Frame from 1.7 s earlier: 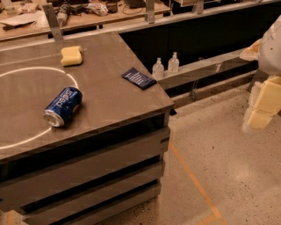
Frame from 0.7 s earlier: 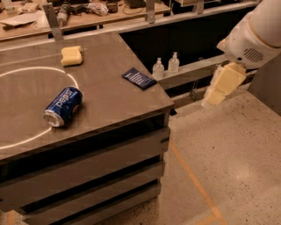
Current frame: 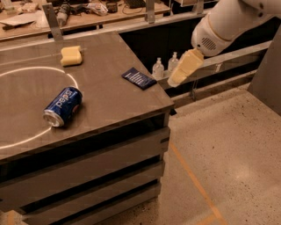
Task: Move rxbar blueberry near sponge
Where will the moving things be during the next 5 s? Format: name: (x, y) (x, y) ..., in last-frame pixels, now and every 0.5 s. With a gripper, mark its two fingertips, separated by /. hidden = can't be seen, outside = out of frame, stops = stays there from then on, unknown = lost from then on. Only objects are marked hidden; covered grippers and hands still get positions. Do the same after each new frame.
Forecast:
dark blue rxbar blueberry: (139, 79) (139, 79) (139, 79) (139, 79) (139, 79) (139, 79) (140, 77) (142, 76) (141, 75) (135, 70) (131, 66)
robot gripper with yellow fingers: (172, 84)/(194, 40) (157, 83)/(179, 43) (143, 83)/(165, 46) (137, 88)/(158, 54) (133, 92)/(152, 61) (132, 91)/(151, 61) (136, 86)/(148, 67) (141, 82)/(146, 73) (140, 80)/(145, 72) (134, 74)/(139, 68) (124, 64)/(127, 59)

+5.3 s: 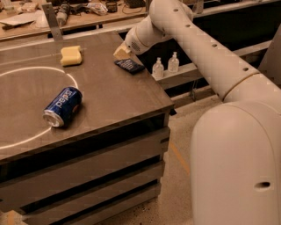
dark blue rxbar blueberry: (130, 65) (130, 65) (130, 65) (130, 65) (130, 65) (130, 65) (130, 65) (129, 66) (128, 65) (124, 60) (118, 56)
robot gripper with yellow fingers: (117, 57)/(119, 54) (113, 56)/(114, 53) (117, 54)/(119, 51) (121, 56)/(125, 50) (117, 64)/(130, 47) (115, 70)/(132, 49) (122, 69)/(130, 58) (122, 69)/(127, 62) (122, 69)/(126, 62) (118, 64)/(123, 57) (113, 60)/(118, 53)

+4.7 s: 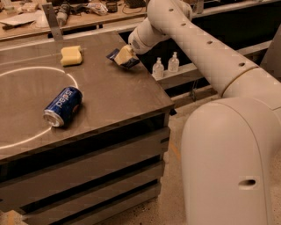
dark blue rxbar blueberry: (123, 59) (116, 54) (109, 53) (104, 53) (99, 53) (96, 53) (92, 53) (89, 52) (85, 53) (84, 56) (86, 57)
robot gripper with yellow fingers: (117, 63)/(122, 56) (111, 58)/(115, 51) (104, 57)/(109, 50) (99, 58)/(104, 51) (95, 58)/(100, 51) (92, 58)/(97, 51) (89, 57)/(94, 50) (86, 57)/(91, 50) (81, 58)/(86, 50) (75, 62)/(86, 46) (76, 64)/(95, 38)

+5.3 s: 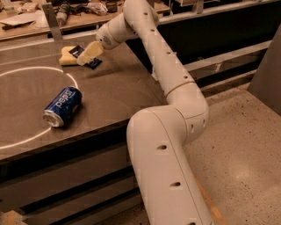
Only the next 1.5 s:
robot gripper with yellow fingers: (80, 63)/(99, 35) (89, 61)/(109, 32) (98, 68)/(117, 38) (103, 76)/(122, 46)

